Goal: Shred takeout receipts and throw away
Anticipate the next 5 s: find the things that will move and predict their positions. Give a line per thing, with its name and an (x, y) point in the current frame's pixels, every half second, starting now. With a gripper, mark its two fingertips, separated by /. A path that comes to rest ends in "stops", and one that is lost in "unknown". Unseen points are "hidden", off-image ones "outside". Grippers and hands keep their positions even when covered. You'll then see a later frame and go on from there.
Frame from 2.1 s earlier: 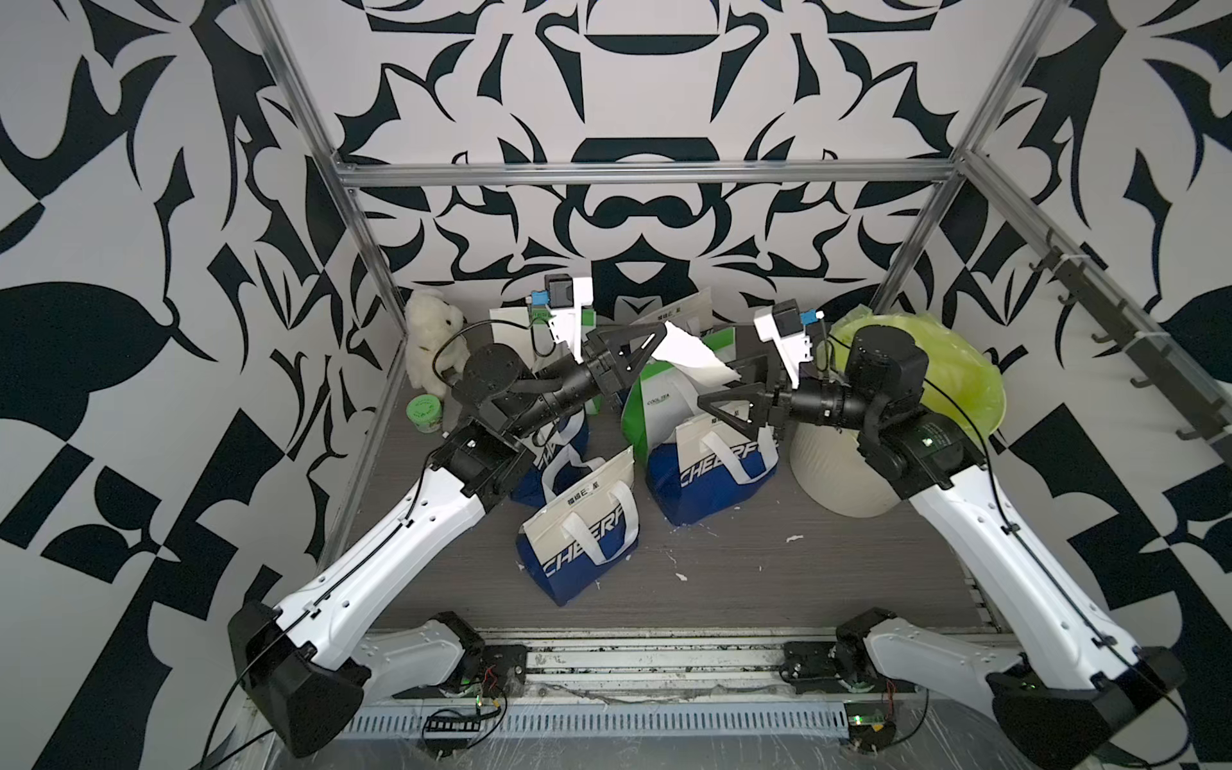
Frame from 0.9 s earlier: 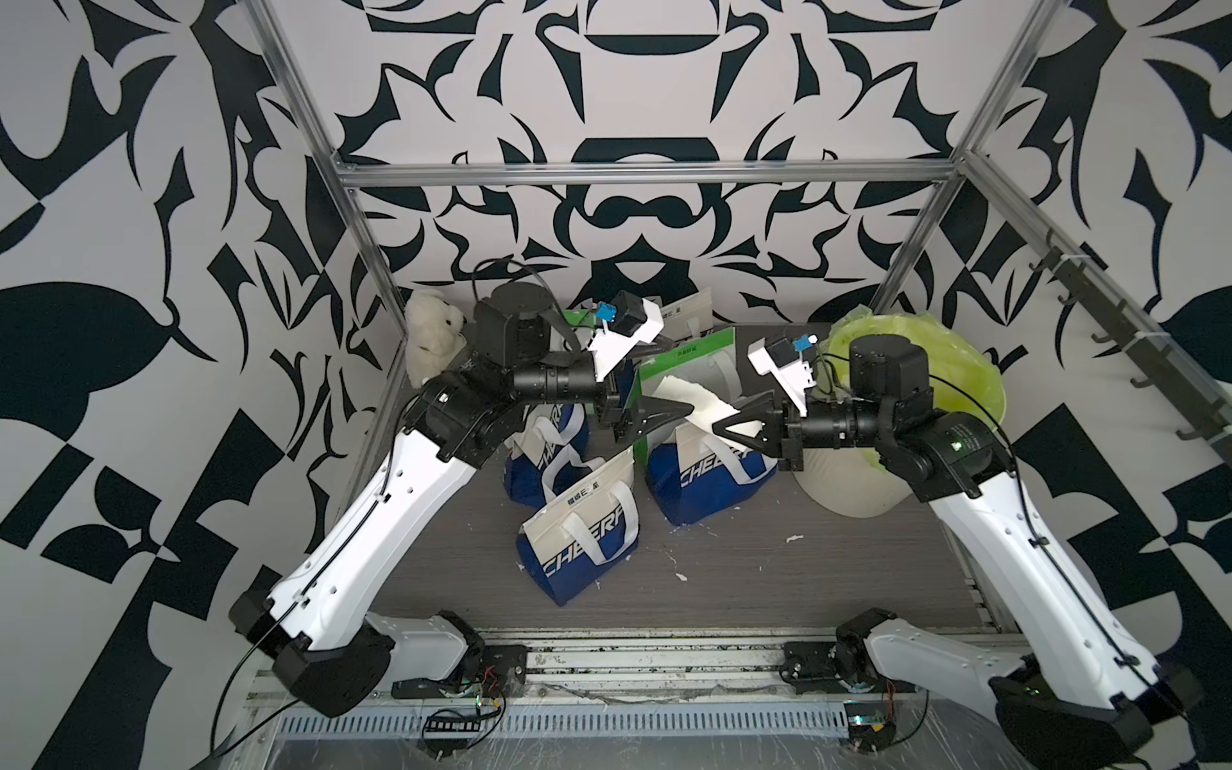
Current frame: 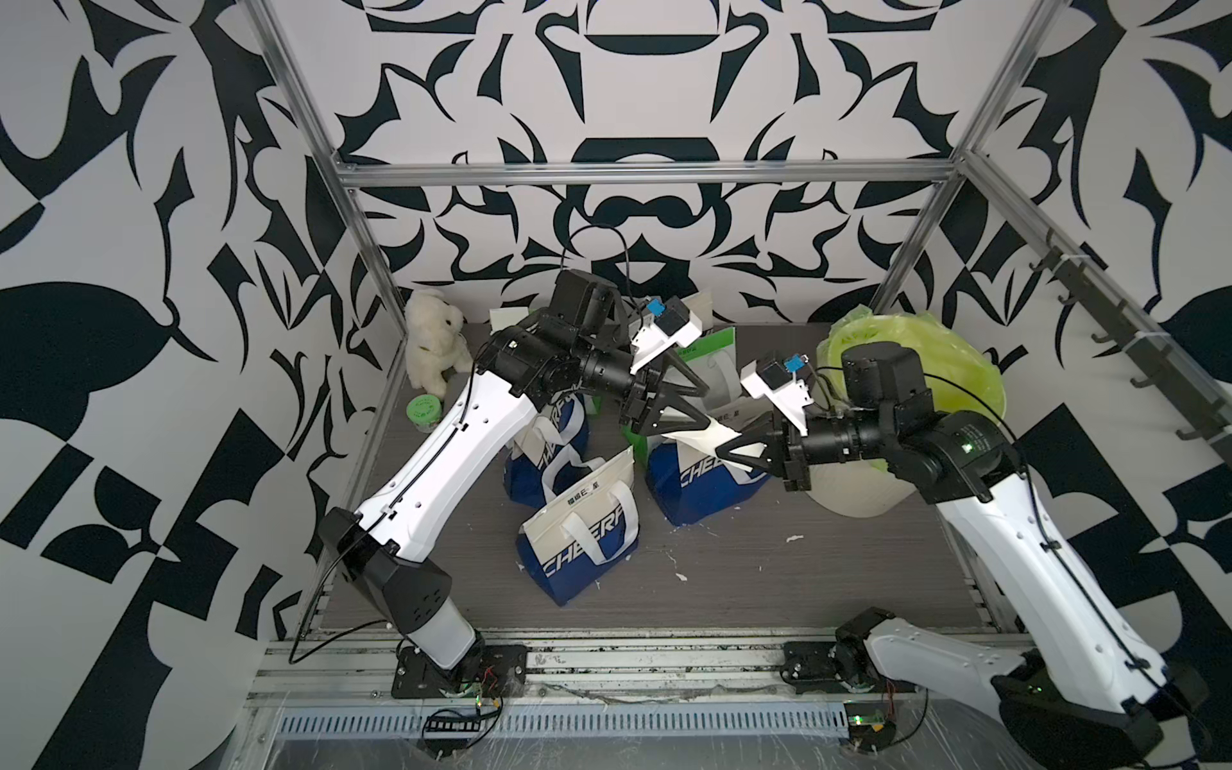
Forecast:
white paper receipt piece: (710, 439) (705, 441) (706, 435) (703, 438) (705, 434) (703, 438) (698, 434) (686, 429) (662, 422) (672, 418) (683, 400)
left gripper: (706, 389)/(708, 424) (708, 402)/(710, 425) (703, 420)/(705, 433) (700, 425)/(701, 430) (702, 422)/(702, 427) (700, 420)/(700, 426) (695, 413)/(695, 419) (690, 406)/(690, 412) (686, 397)/(686, 402) (696, 392)/(696, 398) (703, 370)/(703, 375)
right gripper: (716, 449)/(716, 454) (714, 449)/(712, 454) (718, 441)/(716, 447) (717, 433)/(716, 445) (719, 410)/(714, 444) (706, 415)/(706, 422) (702, 410)/(702, 417) (732, 396)/(732, 402) (864, 355)/(862, 368) (846, 351)/(840, 382) (774, 354)/(774, 379)

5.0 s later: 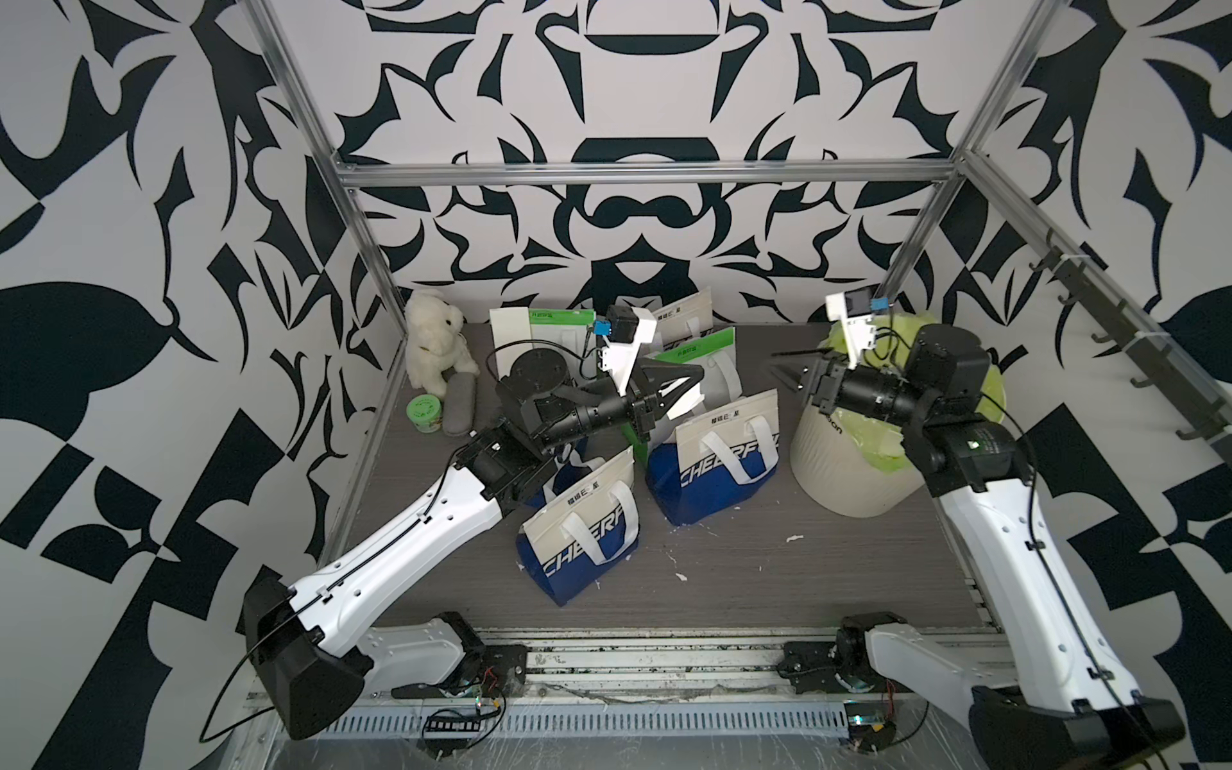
white paper receipt: (512, 346) (512, 346) (512, 346) (512, 346) (512, 346) (512, 346) (512, 346) (512, 346) (525, 347) (550, 349) (564, 352)
green and white takeout bag: (551, 360) (551, 360) (551, 360) (551, 360) (551, 360) (551, 360) (551, 360) (551, 360) (563, 361) (586, 362) (596, 362)
blue and beige takeout bag: (662, 346) (662, 346) (662, 346) (662, 346) (662, 346) (662, 346) (662, 346) (662, 346) (668, 346) (680, 345) (692, 342)
left gripper: (703, 370)/(703, 375) (706, 371)/(706, 377) (658, 360)/(656, 374) (599, 347)/(592, 371) (545, 335)/(536, 366) (512, 324)/(501, 349) (468, 320)/(455, 342) (488, 320)/(480, 331) (512, 324)/(511, 329) (535, 333)/(535, 336) (548, 336)/(548, 340)
right gripper: (774, 354)/(774, 379) (694, 389)/(683, 408) (741, 382)/(734, 396) (806, 365)/(798, 386) (852, 349)/(843, 373) (805, 336)/(797, 355) (715, 341)/(703, 356) (674, 343)/(667, 355) (648, 338)/(646, 355) (628, 329)/(629, 349) (601, 324)/(599, 342)

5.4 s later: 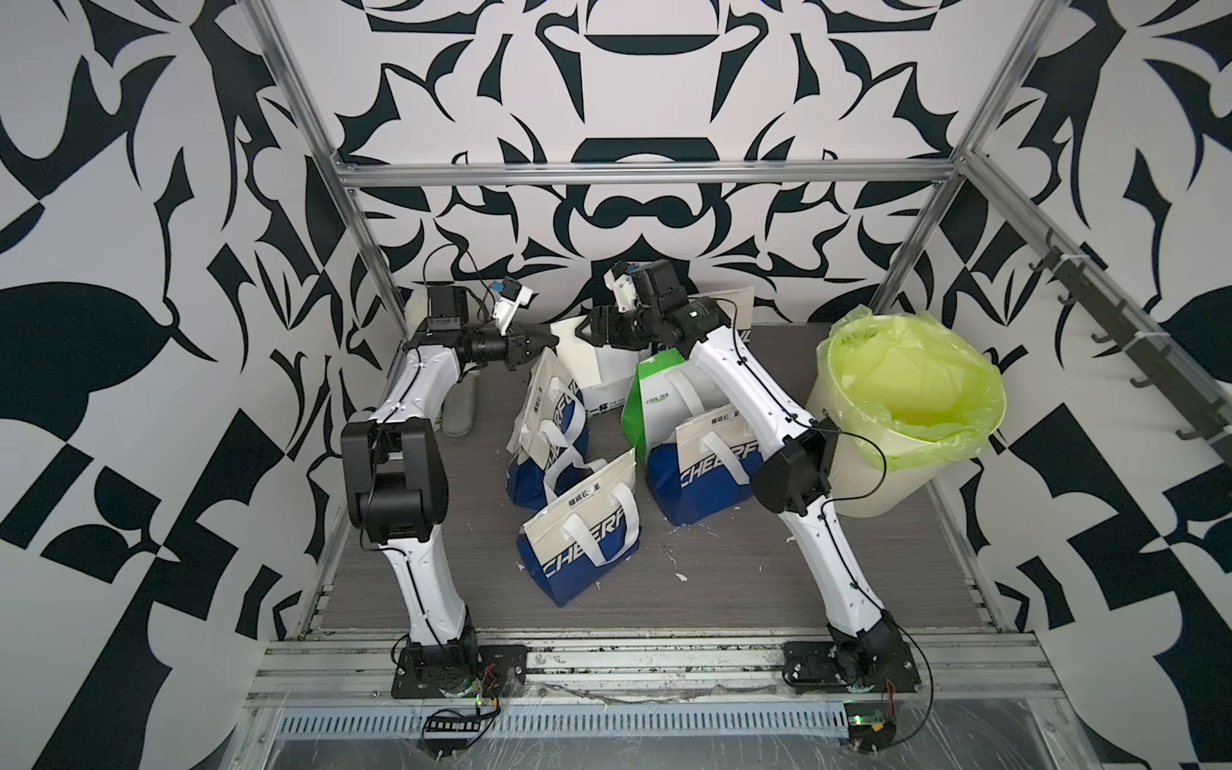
white paper receipt: (576, 354) (578, 357) (579, 358) (577, 359) (552, 341) (568, 343) (656, 368) (714, 418) (701, 425) stops
left gripper: (558, 339)/(558, 343) (562, 342)/(562, 345) (566, 344)/(566, 348) (547, 352)/(539, 362) (545, 346)/(533, 366) (543, 333)/(529, 358) (510, 291)/(491, 323) (624, 362)/(651, 389) (672, 375)/(687, 387) (687, 379)/(691, 387) (697, 384)/(698, 390)
right gripper: (579, 320)/(576, 337) (573, 321)/(570, 335) (569, 326)/(568, 335) (562, 325)/(562, 330) (545, 314)/(545, 320) (554, 316)/(554, 321) (645, 335)/(645, 341) (708, 387)/(708, 393) (695, 395)/(695, 400) (691, 393)/(691, 398) (689, 387)/(689, 392)

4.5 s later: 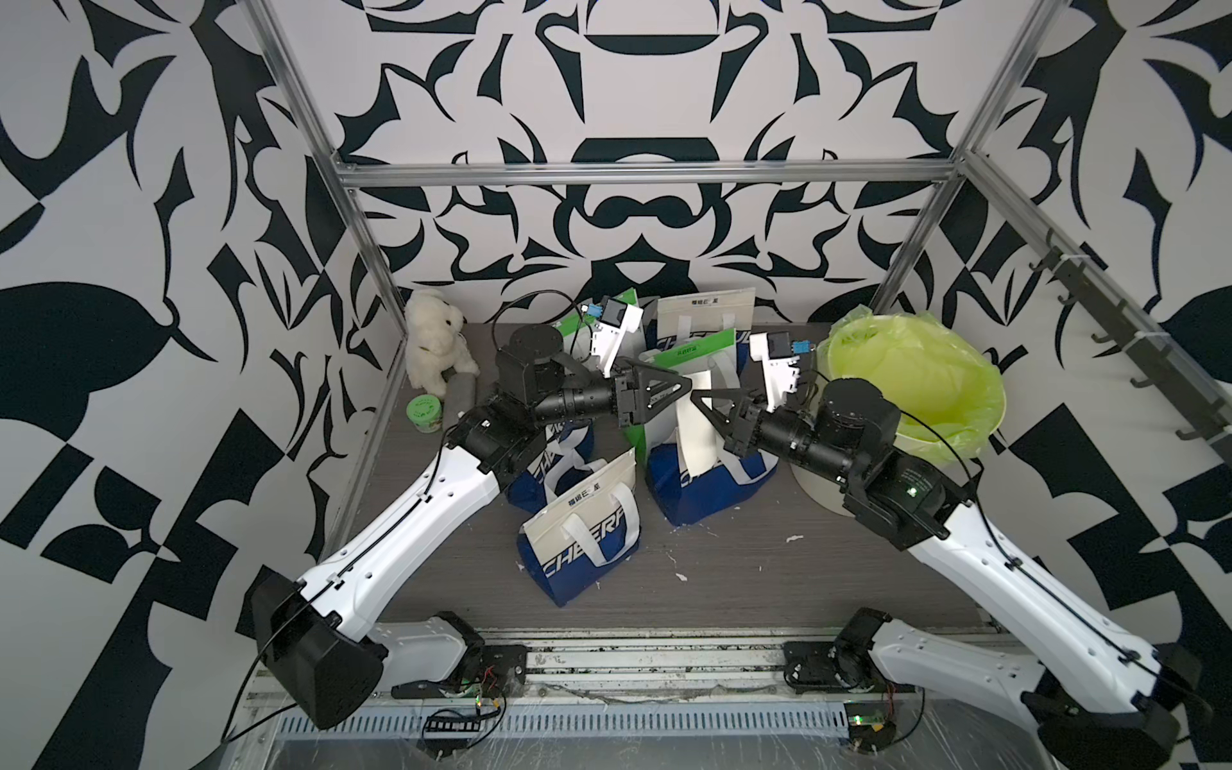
white paper receipt: (699, 424) (697, 419) (698, 418) (700, 425) (696, 440) (692, 452) stops
left gripper: (687, 379)/(691, 387) (697, 384)/(698, 390) (696, 382)/(696, 387) (694, 388)/(695, 394) (692, 401)/(693, 408) (690, 410)/(690, 418) (687, 412)/(687, 418) (685, 407)/(685, 415) (682, 398)/(682, 406) stops

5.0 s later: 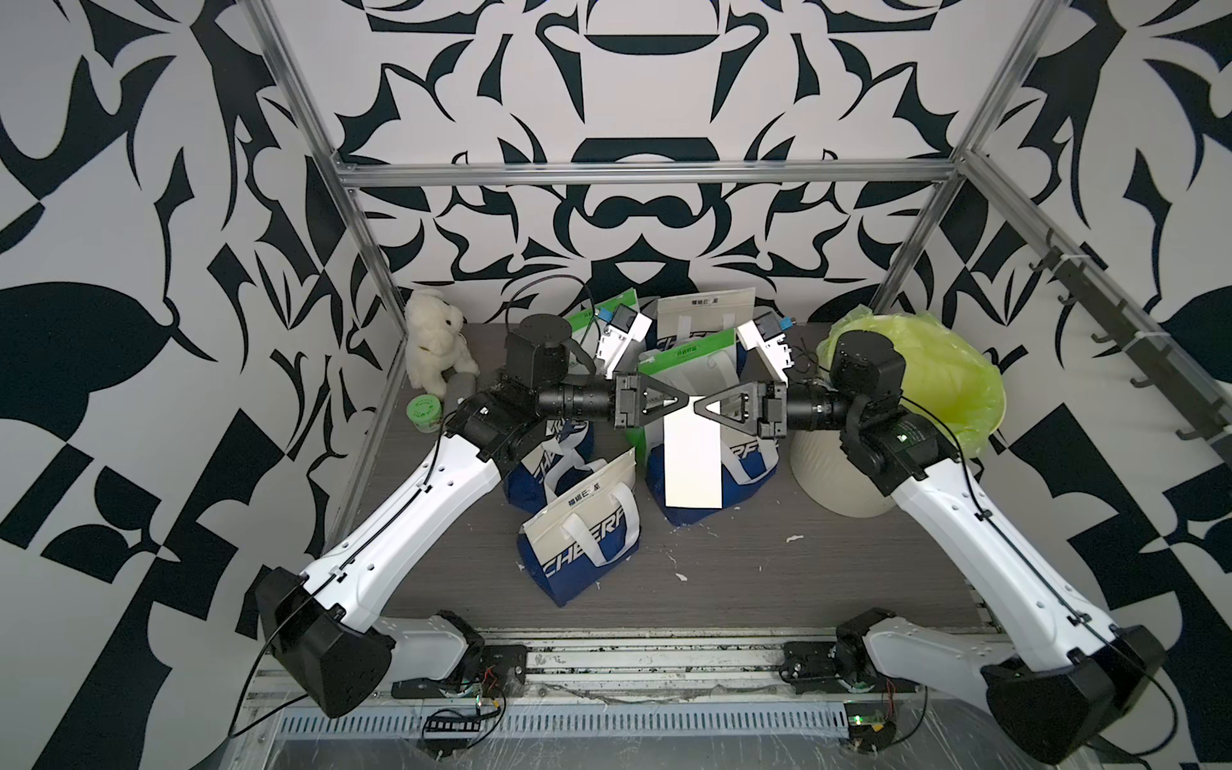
white paper receipt: (693, 452) (691, 452) (693, 456) (693, 455) (694, 454) (691, 455) (683, 457) (676, 458) (634, 433) (635, 427) (665, 419)
narrow receipt strip: hidden hidden hidden hidden hidden hidden hidden hidden (743, 395) (813, 379) hidden
left gripper: (687, 397)/(687, 402) (691, 393)/(691, 398) (693, 398)/(693, 404) (692, 397)/(692, 403) (692, 397)/(692, 402) (691, 400)/(691, 405) (688, 405)/(688, 411) (685, 410)/(685, 416) (625, 393)/(626, 399) (630, 389)/(631, 395) (663, 380)/(664, 385)
right gripper: (693, 404)/(693, 410) (693, 404)/(693, 410) (699, 400)/(699, 406) (695, 402)/(695, 408) (691, 401)/(691, 407) (689, 403)/(689, 408) (689, 406)/(689, 412) (689, 410)/(689, 416) (723, 376)/(723, 383) (814, 346)/(814, 354) (837, 335)/(835, 348)

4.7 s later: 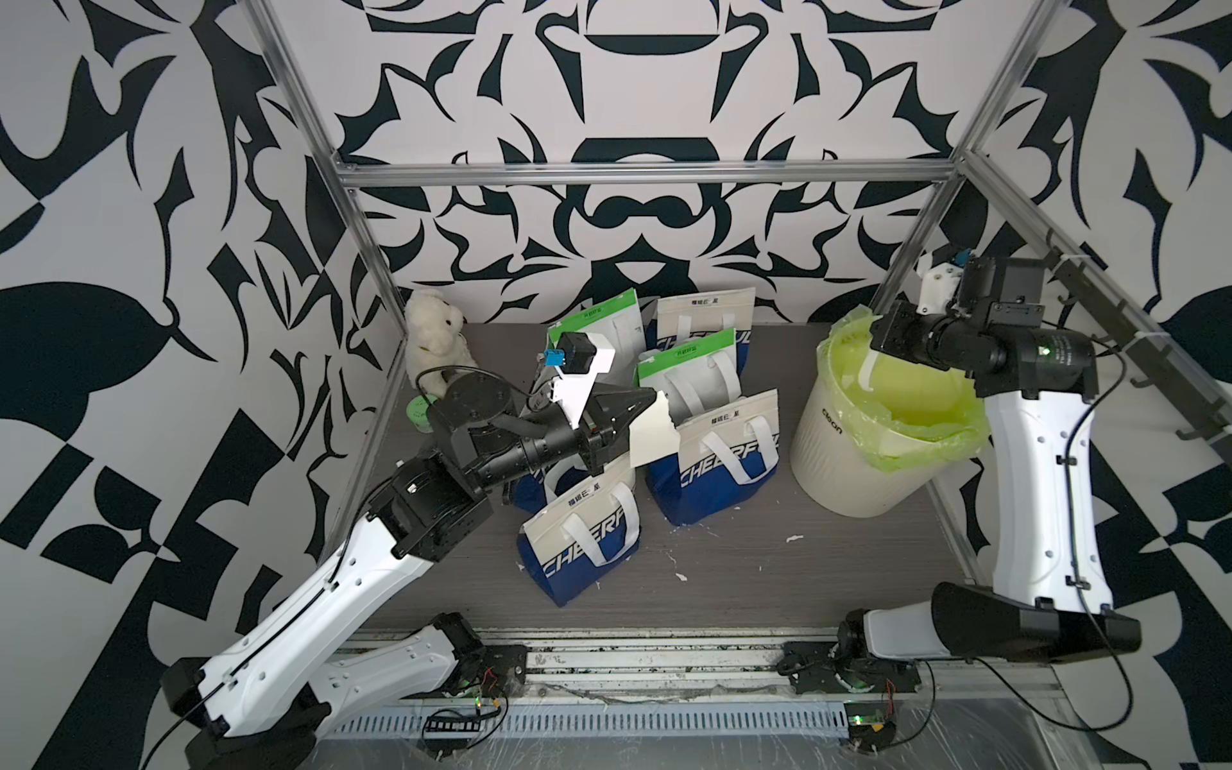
white paper receipt: (651, 431) (677, 408) (703, 384) (705, 368) (707, 382) (708, 401) stops
left gripper: (654, 393)/(654, 398) (671, 368)/(672, 374) (687, 344)/(689, 350) (680, 325)/(681, 333) (637, 301)/(668, 339) (651, 323)/(676, 360) (686, 362)/(692, 382) (695, 374)/(699, 387) (701, 379)/(701, 387) stops
right gripper: (870, 335)/(870, 345) (808, 336)/(805, 351) (746, 337)/(740, 357) (723, 353)/(715, 367) (723, 374)/(720, 382) (722, 392)/(721, 398) (719, 403)/(719, 408) (717, 400)/(717, 406) (714, 394)/(714, 402) (707, 382)/(707, 387) (704, 381)/(704, 386)

